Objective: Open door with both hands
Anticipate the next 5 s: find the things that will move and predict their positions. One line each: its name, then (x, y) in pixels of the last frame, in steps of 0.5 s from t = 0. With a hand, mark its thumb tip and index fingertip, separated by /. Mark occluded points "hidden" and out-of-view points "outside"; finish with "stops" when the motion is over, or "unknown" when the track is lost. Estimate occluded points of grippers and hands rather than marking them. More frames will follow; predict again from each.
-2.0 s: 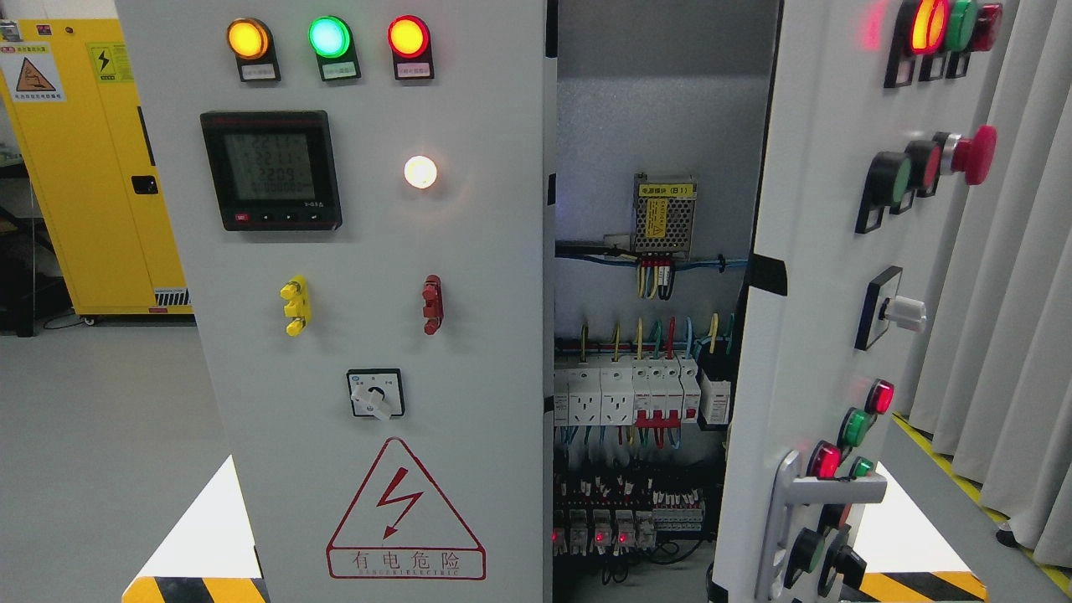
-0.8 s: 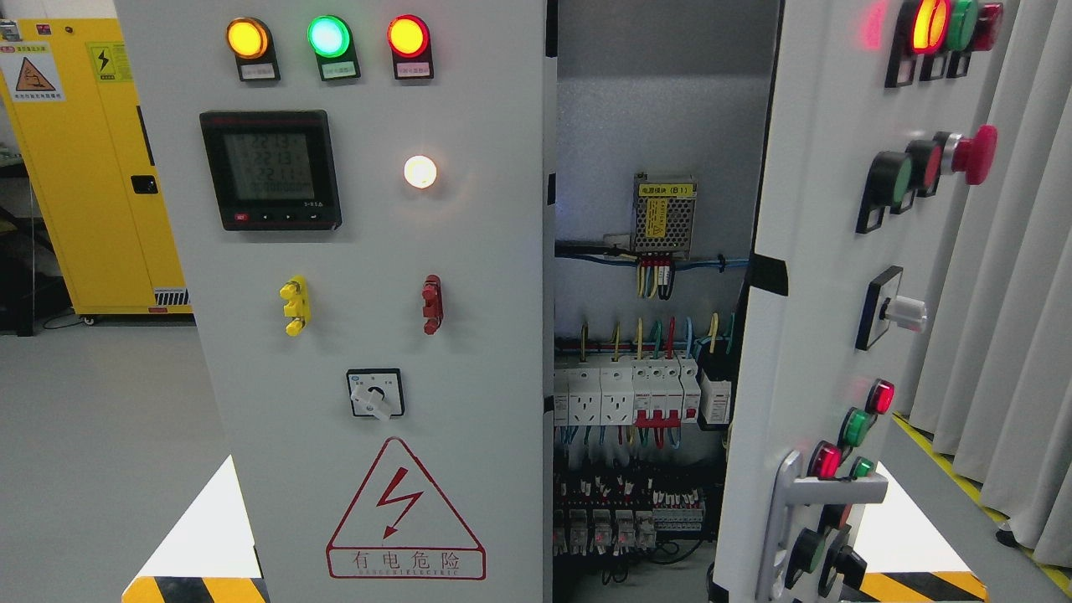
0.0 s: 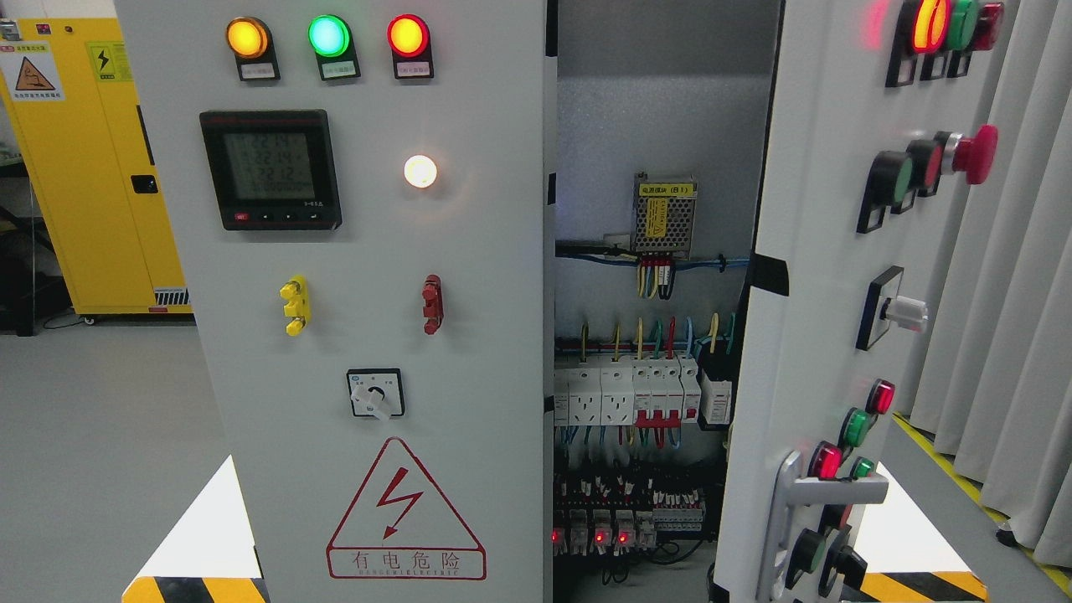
grey cabinet door with push buttons and handle: (851, 301) (851, 301) (851, 301) (851, 301) (851, 301) (851, 301) (851, 301) (873, 301) (927, 304) (969, 307) (986, 308)
left robot hand: outside outside outside outside outside (591, 274)/(706, 260) (671, 259)/(765, 262) (737, 264)/(833, 272) (805, 284)/(920, 289) (883, 301)/(991, 304) (954, 332)/(1054, 326)

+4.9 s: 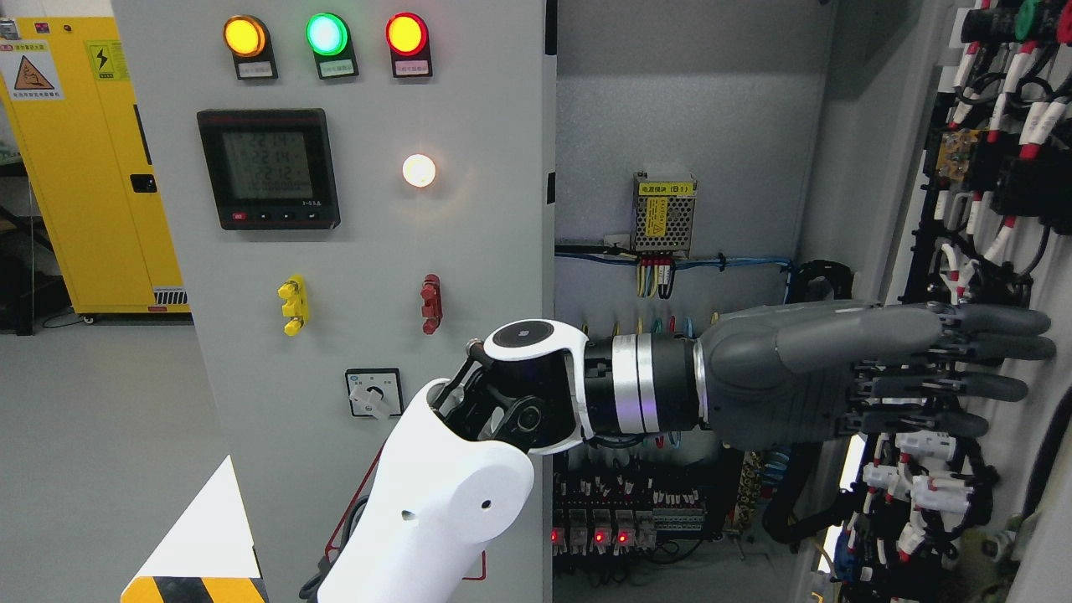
left robot hand: (941, 327)/(1050, 322) (1008, 357)/(1070, 347) (1061, 393)/(1070, 369) (1000, 405)/(1023, 375) (911, 410)/(961, 377) (762, 488)/(828, 458) (615, 601)/(680, 581) outside outside outside outside

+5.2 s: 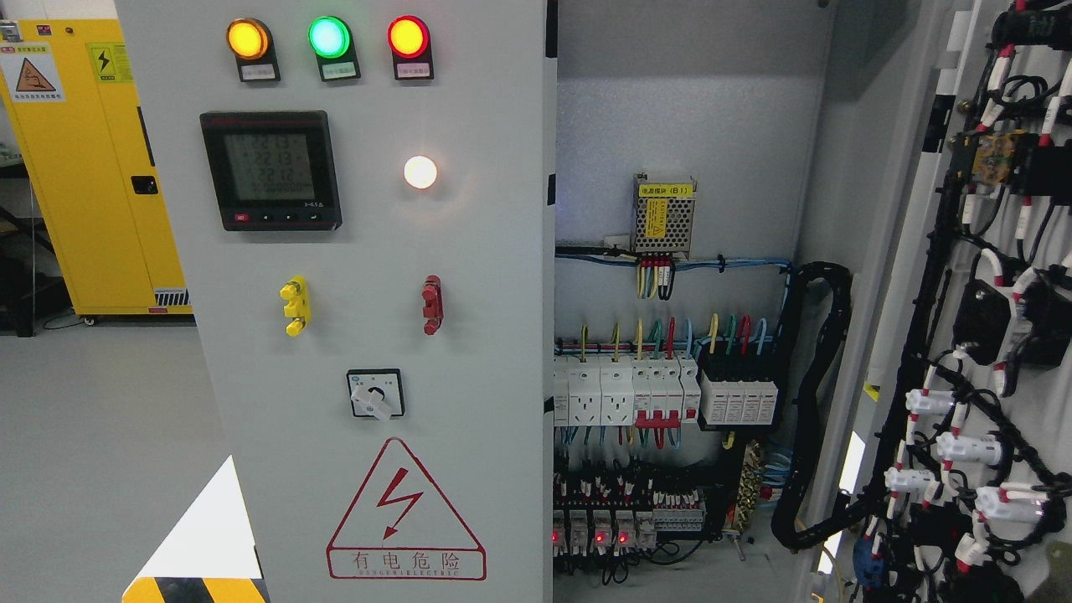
right robot hand: outside outside outside outside (613, 601)/(657, 590) (592, 588)/(639, 486) (571, 508)/(619, 416) (557, 440)/(604, 362) (555, 395)/(599, 334) (556, 373)/(592, 317) (555, 362)/(581, 310)

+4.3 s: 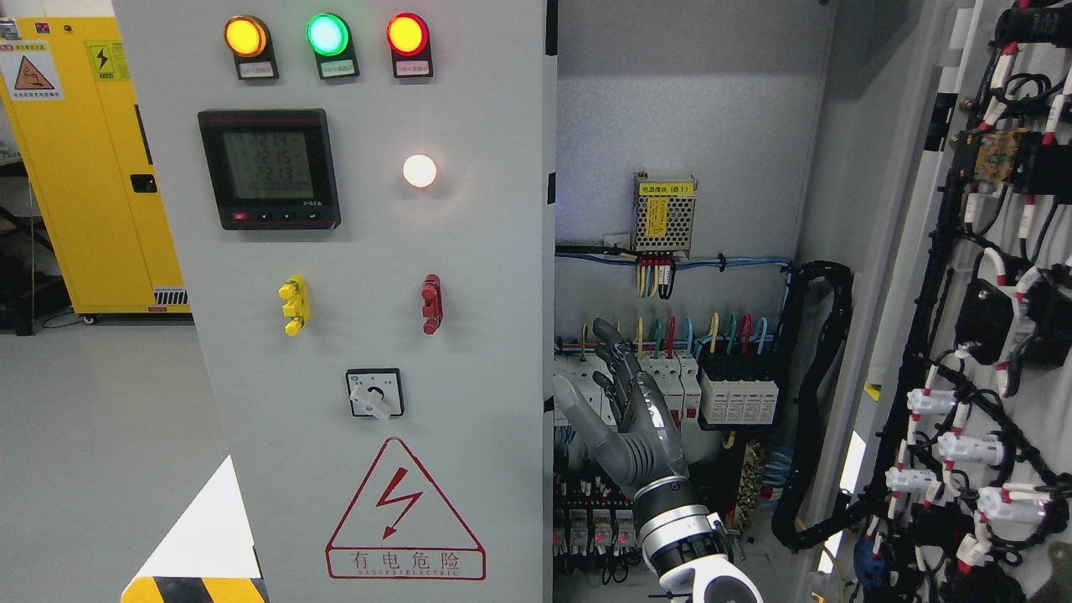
grey cabinet door with meter and warning sign: (365, 298) (365, 298) (365, 298) (365, 298) (365, 298) (365, 298) (365, 298) (365, 298) (362, 301) (315, 310) (147, 322)
right robot hand: (556, 377)/(596, 320) (555, 366)/(585, 313) (555, 356)/(574, 306) (557, 340)/(567, 294) (560, 332)/(557, 288) (561, 337)/(546, 290) (569, 330)/(543, 286) (568, 323)/(538, 285) (561, 328)/(529, 291) (569, 332)/(514, 286) (551, 399)/(490, 347)

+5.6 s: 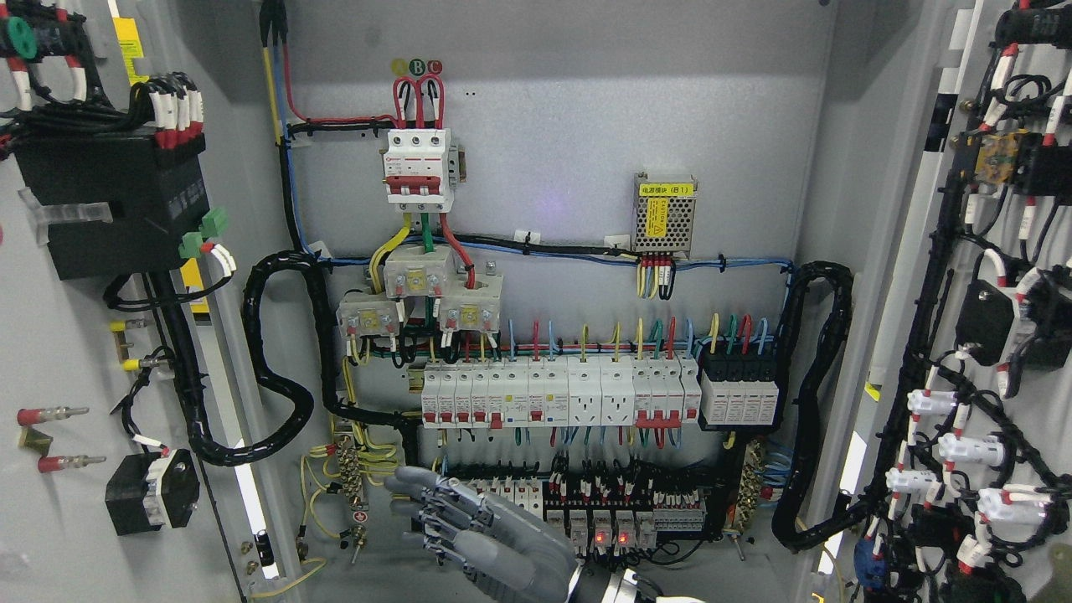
right robot hand: (456, 538)/(397, 472) (344, 601)/(287, 556) outside outside outside outside outside outside outside outside outside

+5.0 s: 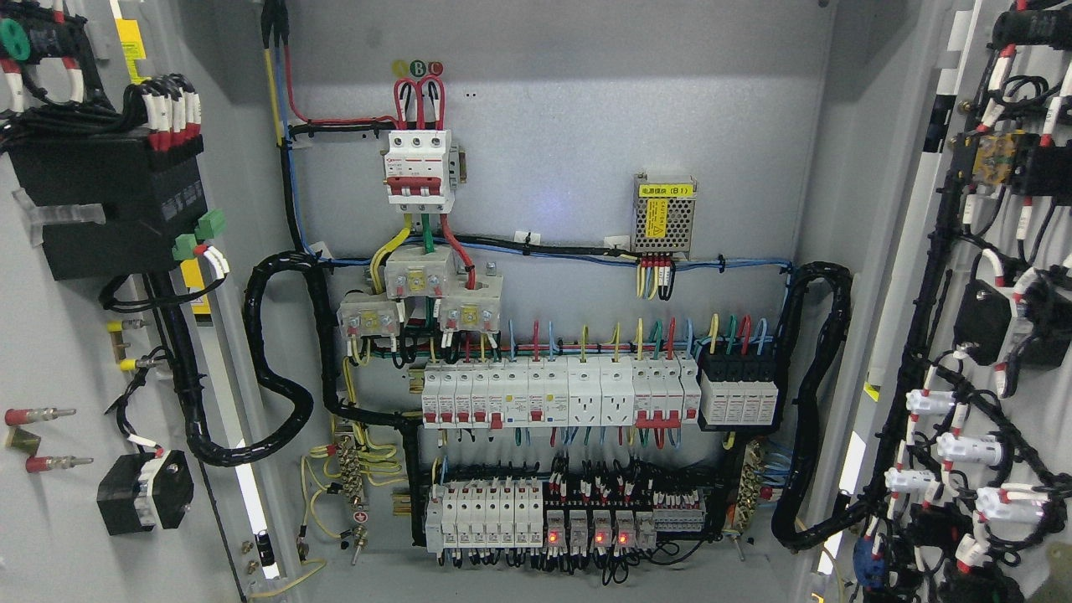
grey cabinet door with push buttons and handle: (995, 308) (996, 308) (998, 308) (1001, 308) (1008, 308) (1015, 308) (1021, 308) stops
grey cabinet door with meter and warning sign: (79, 325) (75, 325) (71, 325) (66, 325) (59, 325) (52, 325) (46, 325) stops
left robot hand: outside outside outside outside outside outside outside outside (0, 601)/(32, 575) (41, 601)/(79, 563) (139, 601)/(177, 567)

